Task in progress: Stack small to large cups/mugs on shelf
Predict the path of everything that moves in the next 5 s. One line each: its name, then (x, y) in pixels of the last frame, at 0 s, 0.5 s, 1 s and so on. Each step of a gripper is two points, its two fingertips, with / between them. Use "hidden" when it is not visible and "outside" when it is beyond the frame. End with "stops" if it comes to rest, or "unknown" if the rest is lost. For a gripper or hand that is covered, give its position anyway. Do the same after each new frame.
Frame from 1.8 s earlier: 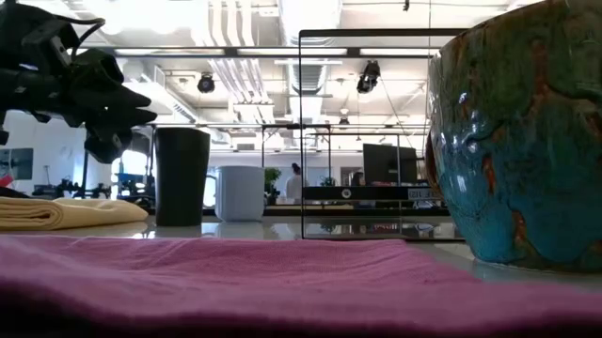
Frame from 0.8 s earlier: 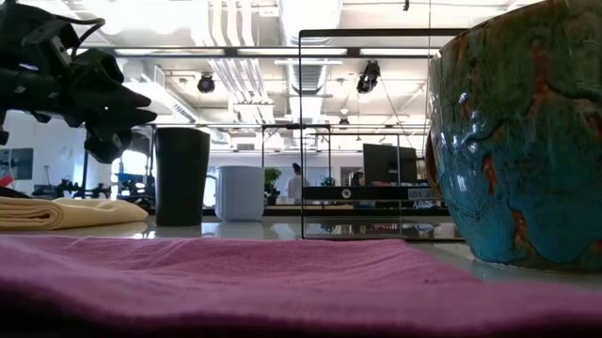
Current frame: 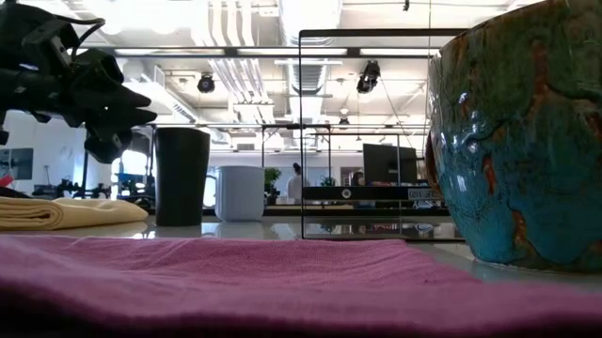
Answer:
robot's right gripper: (490, 62)/(474, 89) (489, 36)/(473, 71) outside outside outside outside outside (253, 61)/(271, 82) (221, 111)/(242, 128) (206, 112)/(227, 130) (193, 117)/(215, 136)

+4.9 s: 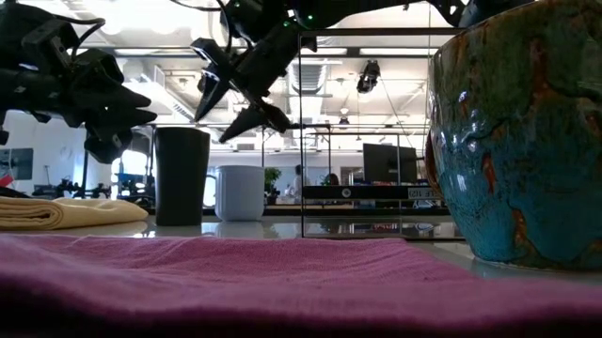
black tumbler cup: (182, 177) (182, 176) (183, 176) (204, 152) (238, 128) (318, 113) (351, 137) (357, 155) (370, 154) (361, 143) (360, 147)
robot's right gripper: (197, 121)/(219, 139) (191, 134)/(214, 152) (195, 143)/(209, 153) (220, 160)/(220, 160) (256, 113)/(257, 113) (328, 98)/(328, 98) (363, 128)/(363, 128) (366, 144)/(366, 144) (380, 144)/(380, 144) (374, 132)/(374, 132) (370, 132)/(370, 132)

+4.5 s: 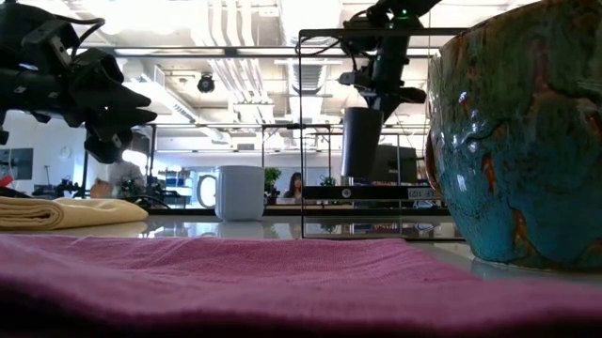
black tumbler cup: (361, 143) (360, 147) (359, 152) (357, 156) stops
robot's right gripper: (374, 132)/(374, 132) (370, 132)/(370, 132) (364, 142)/(364, 142) (365, 144)/(366, 144) (362, 143)/(368, 143) (360, 97)/(368, 99) (413, 25)/(421, 33) outside outside (600, 56)/outside outside

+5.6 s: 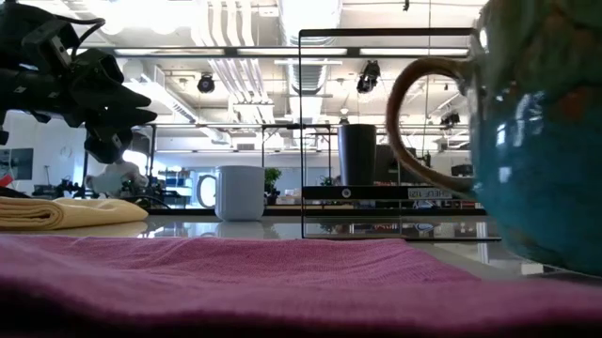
teal and brown glazed mug: (557, 126) (578, 5) (404, 0) (387, 30) (368, 90) (363, 133) (366, 140) (369, 148) (373, 152) stops
robot's right gripper: outside outside outside (411, 18)/(412, 19) (390, 85)/(390, 86) (375, 130)/(375, 130) (385, 131)/(386, 131) (383, 132)/(385, 133) (382, 131)/(389, 135) (384, 117)/(391, 121) (303, 40)/(311, 52)

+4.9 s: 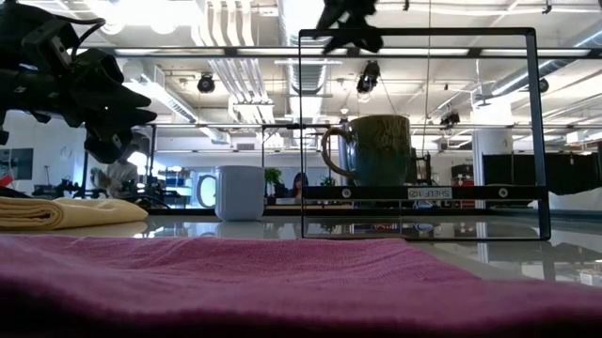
robot's left gripper: (150, 118)/(146, 107) (153, 119)/(149, 108) (172, 81)/(171, 69) (186, 25)/(184, 12) (218, 104)/(220, 99) (242, 134)/(244, 131) (241, 147)/(241, 146) (236, 171)/(237, 171) (238, 161)/(239, 160) (246, 160)/(246, 160) (242, 167)/(242, 167)
robot's right gripper: (316, 45)/(324, 57) (296, 37)/(305, 48) (303, 30)/(312, 43) outside outside outside outside outside stops

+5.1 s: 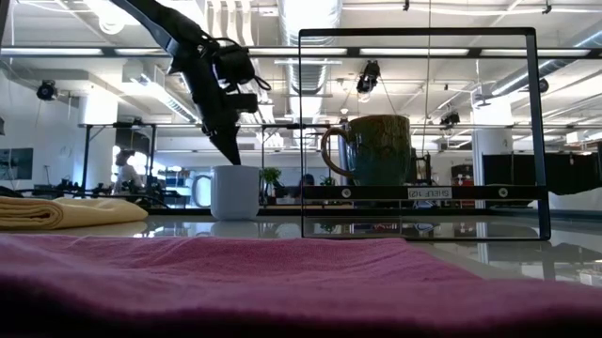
white mug: (230, 192) (229, 192) (229, 192) (229, 191) (227, 187) (252, 92) (315, 42) (379, 79) (391, 128) stops
robot's left gripper: (243, 164)/(243, 164) (242, 168)/(242, 167) (241, 165)/(242, 165) (237, 187)/(238, 188) (239, 177)/(239, 177) (257, 78)/(257, 78) (308, 47)/(308, 47) (383, 93)/(383, 93) (382, 117)/(382, 117) (382, 124)/(382, 124) (384, 124)/(387, 122)
robot's right gripper: outside outside outside outside outside outside (484, 6)/(503, 15) outside outside/(506, 8) (489, 14)/(490, 15) (489, 14)/(490, 15)

